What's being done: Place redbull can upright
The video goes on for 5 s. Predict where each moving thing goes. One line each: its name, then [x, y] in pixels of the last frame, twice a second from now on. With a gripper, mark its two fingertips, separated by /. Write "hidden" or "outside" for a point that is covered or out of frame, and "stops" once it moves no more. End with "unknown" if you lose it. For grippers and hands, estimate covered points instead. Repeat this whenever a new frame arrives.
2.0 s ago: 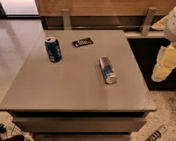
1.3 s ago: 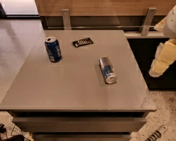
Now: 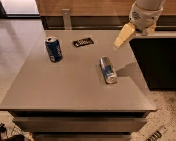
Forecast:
silver and blue Red Bull can: [108, 70] [108, 70] [108, 70] [108, 70] [108, 70] [108, 70] [108, 70] [108, 70] [108, 70] [110, 69] [116, 68]
robot gripper with yellow fingers: [115, 48]/[152, 33] [113, 45]/[152, 35] [111, 43]/[152, 37] [106, 47]/[147, 42] [103, 52]/[143, 49] [99, 56]/[138, 53] [95, 59]/[133, 56] [92, 63]/[130, 60] [91, 66]/[126, 64] [99, 70]/[126, 67] [108, 70]/[123, 67]

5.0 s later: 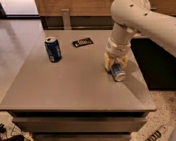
silver and blue Red Bull can: [116, 68] [111, 69] [110, 68] [113, 62] [118, 48] [121, 43] [120, 38] [123, 42] [126, 46] [122, 51] [117, 54]
robot gripper with yellow fingers: [108, 70]/[123, 67] [104, 70]/[118, 67] [103, 69]/[116, 65] [105, 63]/[118, 59] [110, 50]/[120, 46] [112, 44]/[121, 40] [112, 38]/[120, 34] [116, 42]/[123, 38] [120, 47]/[125, 41] [115, 53]/[122, 45] [111, 57]/[117, 48]

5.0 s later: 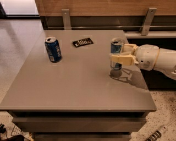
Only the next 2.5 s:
silver and blue Red Bull can: [117, 54] [114, 61] [112, 65] [112, 65] [111, 64] [111, 64]
robot gripper with yellow fingers: [111, 57]/[117, 48] [107, 64]/[114, 55] [106, 68]/[113, 58] [105, 68]/[112, 58] [104, 67]/[111, 57] [104, 66]/[111, 56]

